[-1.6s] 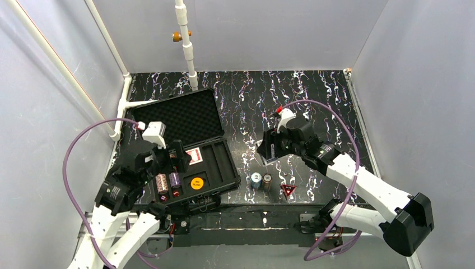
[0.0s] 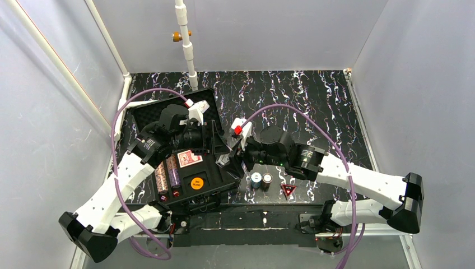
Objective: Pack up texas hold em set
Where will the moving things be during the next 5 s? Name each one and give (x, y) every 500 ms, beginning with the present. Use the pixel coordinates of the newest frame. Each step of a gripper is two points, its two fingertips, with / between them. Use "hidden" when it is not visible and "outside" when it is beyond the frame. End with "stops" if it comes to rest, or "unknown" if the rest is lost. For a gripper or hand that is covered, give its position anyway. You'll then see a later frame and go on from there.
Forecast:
blue card deck: (224, 158) (221, 160) (219, 161) (222, 160) (217, 156) (212, 154) (209, 156) stops
robot's left gripper: (220, 149)/(228, 150) (224, 156)/(231, 156) (227, 157)/(228, 157) (221, 150)/(223, 150) (215, 147)/(216, 147) (209, 147)/(211, 147) (206, 149)/(208, 149) (206, 150)/(208, 150) (206, 150)/(208, 150) (207, 150)/(208, 150) (203, 149)/(212, 148)
robot's right gripper: (222, 167)/(230, 151) (219, 169)/(227, 152) (216, 169)/(227, 148) (226, 165)/(239, 144) (229, 149)/(248, 140) (222, 159)/(236, 139) (220, 170)/(223, 142) (212, 173)/(212, 146) (207, 172)/(207, 146) stops

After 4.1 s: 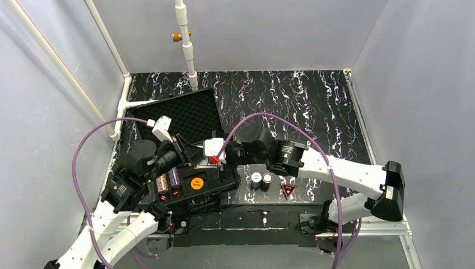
blue card deck: (208, 158) (208, 159) (208, 159) (210, 163) (211, 168) (213, 172) (205, 176) (200, 178) (197, 180) stops
robot's left gripper: (206, 150)/(208, 150) (207, 150)/(208, 150) (205, 149)/(211, 149) (198, 151)/(211, 150) (168, 152)/(189, 152) (147, 163)/(171, 162) (142, 164)/(166, 162) (141, 163)/(165, 161) stops
robot's right gripper: (207, 171)/(207, 146) (207, 169)/(208, 148) (209, 170)/(208, 149) (215, 171)/(215, 150) (220, 173)/(221, 153) (220, 180)/(219, 160) (210, 182)/(208, 163) (203, 183)/(200, 164) (202, 187)/(198, 169) (200, 190)/(196, 173) (197, 188)/(192, 172)

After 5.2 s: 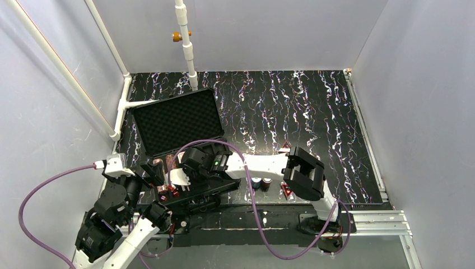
robot's right gripper: (196, 188)/(191, 172) (199, 188)/(194, 171) (199, 188)/(194, 172) (200, 189)/(195, 172) (200, 189)/(195, 173) (202, 191)/(196, 170) (208, 193)/(203, 171) (198, 167)/(201, 161) (193, 168)/(195, 164) (197, 173)/(199, 171) (196, 173)/(199, 170)

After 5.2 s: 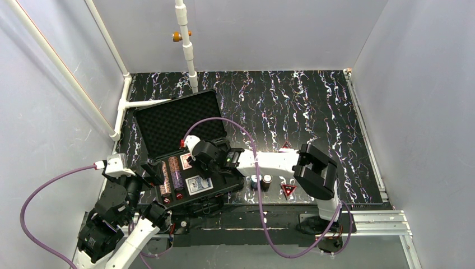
robot's left gripper: (137, 163)/(161, 160) (137, 163)/(161, 160) (137, 163)/(161, 161) (138, 164)/(161, 161) (139, 163)/(163, 160) (142, 163)/(166, 161) (193, 154)/(212, 163) (238, 161)/(249, 176) (255, 167)/(261, 182) (257, 171)/(263, 183) (255, 177)/(259, 184)
robot's right gripper: (196, 173)/(199, 170) (194, 172)/(199, 168) (199, 181)/(204, 176) (198, 179)/(204, 173) (196, 183)/(207, 172) (213, 165)/(232, 151) (254, 142)/(277, 134) (270, 133)/(294, 128) (275, 132)/(300, 127) stops

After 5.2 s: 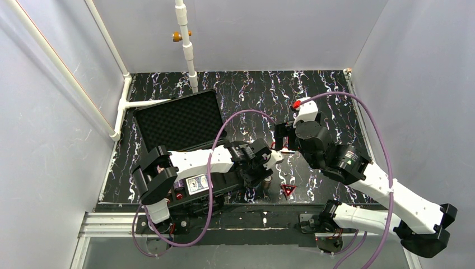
robot's left gripper: (255, 177)/(258, 184) (252, 166)/(256, 172) (237, 156)/(243, 161) (231, 159)/(237, 162) (231, 159)/(237, 162) (236, 157)/(242, 159) (240, 157)/(246, 159) (241, 157)/(247, 159) (236, 150)/(250, 156) (197, 142)/(218, 148) (155, 151)/(180, 156)
robot's right gripper: (275, 133)/(300, 127) (277, 133)/(301, 127) (270, 135)/(292, 126) (252, 160)/(266, 143) (249, 175)/(257, 152) (241, 170)/(248, 149) (240, 170)/(245, 151) (240, 165)/(244, 153) (241, 167)/(244, 156) (239, 167)/(243, 157) (232, 162)/(238, 154)

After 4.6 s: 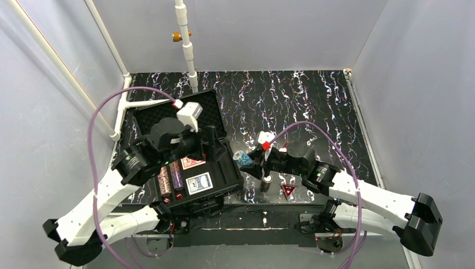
light blue poker chip stack: (243, 159) (237, 154) (225, 151) hidden hidden hidden hidden hidden (213, 159) stops
robot's left gripper: (206, 142)/(226, 148) (158, 150)/(183, 155) (150, 153)/(175, 156) (151, 153)/(176, 156) (156, 158)/(180, 160) (156, 159)/(180, 162) (155, 160)/(180, 162) (156, 160)/(180, 162) (154, 159)/(179, 161) stops
robot's right gripper: (240, 168)/(244, 157) (234, 163)/(239, 155) (226, 160)/(234, 153) (212, 161)/(221, 157) (208, 163)/(218, 159) (207, 162)/(217, 159) (207, 162)/(217, 159) (202, 162)/(218, 156) (209, 153)/(221, 149) (216, 167)/(222, 165) (211, 168)/(216, 166)

